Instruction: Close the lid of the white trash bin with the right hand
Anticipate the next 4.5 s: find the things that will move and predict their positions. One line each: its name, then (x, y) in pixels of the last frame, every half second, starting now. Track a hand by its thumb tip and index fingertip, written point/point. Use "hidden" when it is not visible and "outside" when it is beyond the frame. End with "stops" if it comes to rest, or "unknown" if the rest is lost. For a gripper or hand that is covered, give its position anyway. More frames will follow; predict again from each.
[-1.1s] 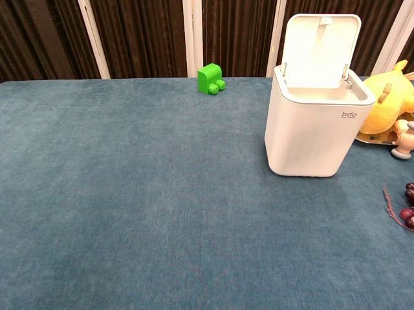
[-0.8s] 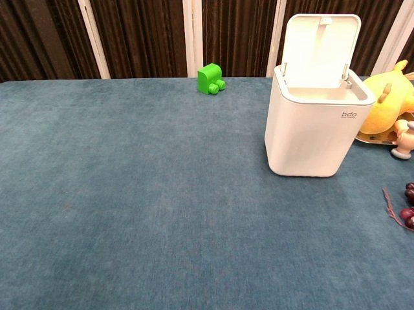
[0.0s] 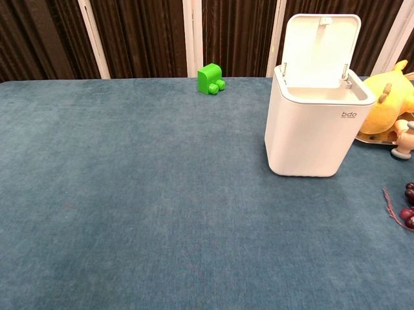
white trash bin lid: (320, 50) (320, 50) (320, 50) (320, 50) (321, 53) (323, 61) (322, 78) (322, 82) stops
right robot hand: outside outside (386, 11)/(371, 0) (359, 30)/(340, 10) (354, 42)/(331, 25) (353, 60)/(325, 45) (353, 92)/(317, 80) (357, 105)/(322, 87) (362, 100)/(326, 82) (365, 111)/(330, 90)

